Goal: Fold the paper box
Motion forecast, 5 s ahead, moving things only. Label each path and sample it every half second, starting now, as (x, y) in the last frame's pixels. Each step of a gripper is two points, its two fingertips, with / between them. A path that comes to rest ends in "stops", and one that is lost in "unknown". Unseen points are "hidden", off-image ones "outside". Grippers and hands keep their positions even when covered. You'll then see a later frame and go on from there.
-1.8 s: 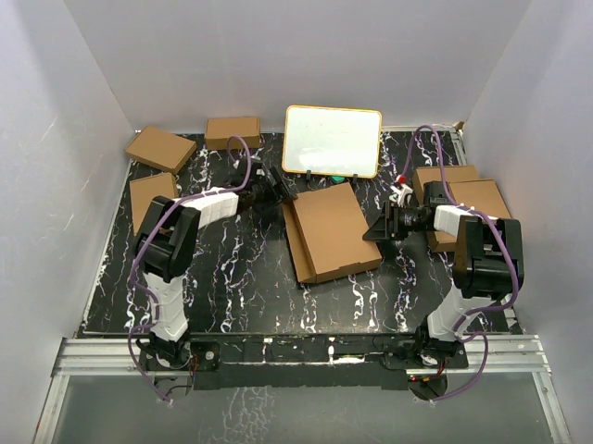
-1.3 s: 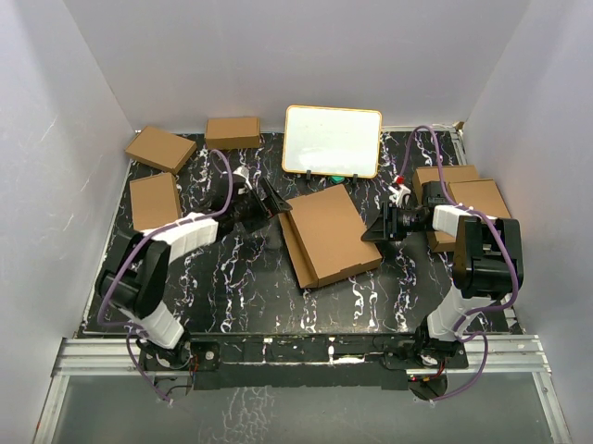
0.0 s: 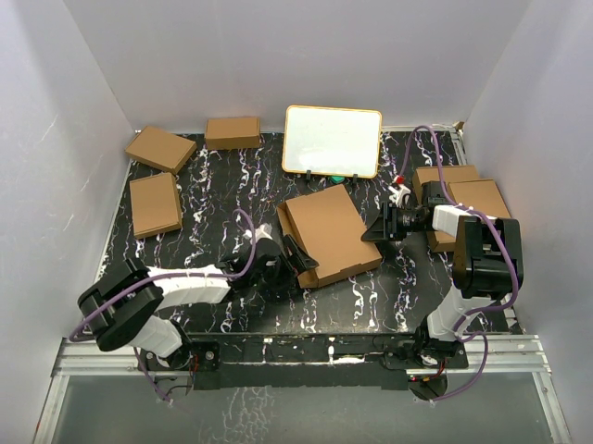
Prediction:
robot's left gripper: (296, 278)/(317, 263) (307, 282)/(321, 270) (316, 274)/(319, 271) (303, 278)/(320, 266) (259, 221)/(280, 204) (271, 221)/(289, 207) (280, 214)/(290, 207) (287, 205)/(288, 204) (281, 208)/(289, 203) (263, 208)/(264, 208) (285, 235)/(286, 235)
robot's right gripper: (362, 237)/(370, 238) (362, 238)/(370, 238) (362, 237)/(370, 238) (362, 237)/(370, 237) (362, 237)/(370, 237) (362, 237)/(370, 237) (362, 237)/(370, 237) (362, 237)/(370, 237) (361, 236)/(371, 237) (371, 218)/(378, 215) (361, 220)/(362, 219)

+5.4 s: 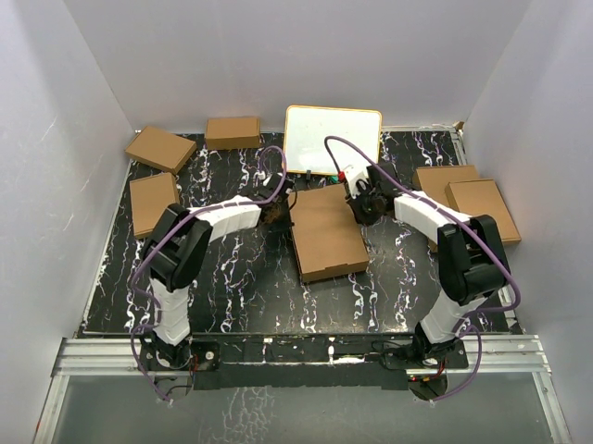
robot's left gripper: (287, 229)/(288, 229) (250, 223)/(279, 220) (264, 248)/(285, 243) (255, 239)/(280, 235) (242, 239)/(269, 234) (266, 253)/(286, 244) (271, 251)/(290, 241) (273, 252)/(291, 241) (275, 254)/(294, 243) (285, 249)/(302, 237) (294, 246)/(309, 232)
robot's right gripper: (356, 221)/(357, 219) (383, 200)/(385, 199) (385, 225)/(386, 224) (375, 203)/(389, 194) (343, 203)/(352, 188) (343, 219)/(362, 210) (338, 215)/(354, 215) (346, 212)/(358, 214) (352, 216)/(364, 217) (361, 219)/(366, 220) (364, 219)/(367, 221)

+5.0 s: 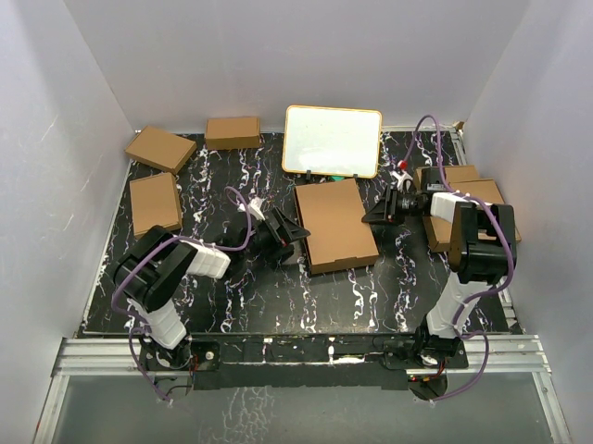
robot's left gripper: (294, 246)/(309, 232) (298, 245)/(313, 231) (298, 245)/(314, 231) (297, 244)/(312, 231) (295, 246)/(310, 233) (295, 245)/(310, 233) (292, 242)/(309, 230) (290, 246)/(306, 234) (293, 249)/(308, 235) (304, 245)/(317, 232) (310, 241)/(318, 232)
robot's right gripper: (364, 219)/(367, 221) (367, 222)/(369, 224) (361, 224)/(364, 225) (354, 219)/(356, 218) (350, 217)/(354, 216) (352, 226)/(363, 225) (360, 230)/(364, 232) (364, 229)/(367, 231) stops

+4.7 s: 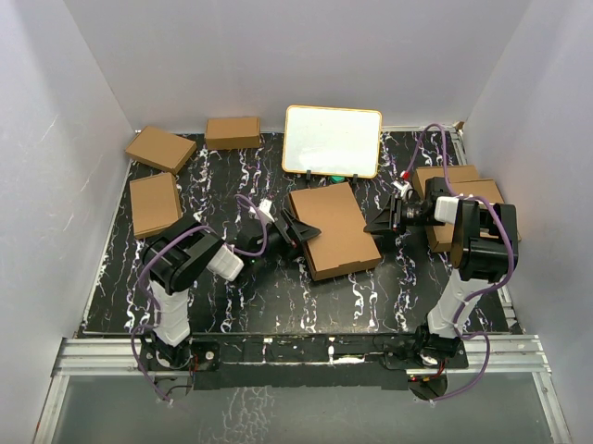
large brown cardboard box: (334, 230) (333, 232) (289, 222) (230, 204) (204, 193) (220, 191) (225, 199) stops
robot's left gripper: (308, 243)/(319, 230) (308, 240)/(316, 232) (273, 233)/(282, 224) (201, 199)/(219, 190) (187, 174)/(207, 176) (214, 177)/(241, 192) (230, 193)/(257, 208) (170, 185)/(192, 175) (185, 199)/(200, 185) (194, 199)/(204, 190) (178, 195)/(197, 180)
robot's right gripper: (366, 229)/(368, 231) (364, 231)/(371, 235) (366, 224)/(373, 223) (367, 224)/(374, 223) (368, 224)/(374, 223) (368, 224)/(374, 223) (369, 224)/(375, 223) (333, 239)/(333, 239) (269, 221)/(270, 220) (255, 211)/(256, 211) (271, 213)/(272, 213)

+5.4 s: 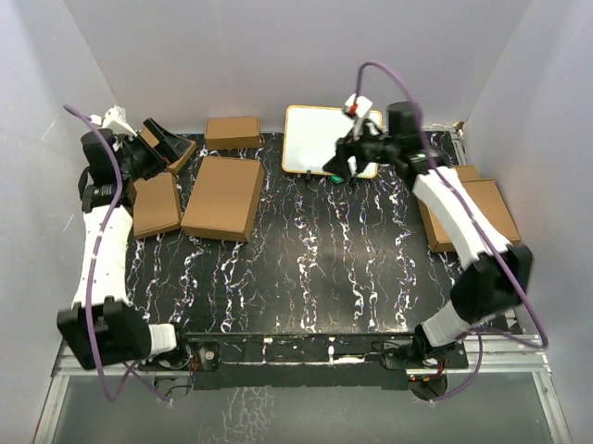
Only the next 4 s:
robot's left gripper: (168, 158)/(189, 142) (177, 124)/(199, 116) (175, 117)/(200, 117) (181, 126)/(207, 126) stops
robot's right gripper: (321, 168)/(333, 154) (366, 139)/(392, 114) (402, 109)/(436, 89) (413, 101)/(448, 91) stops

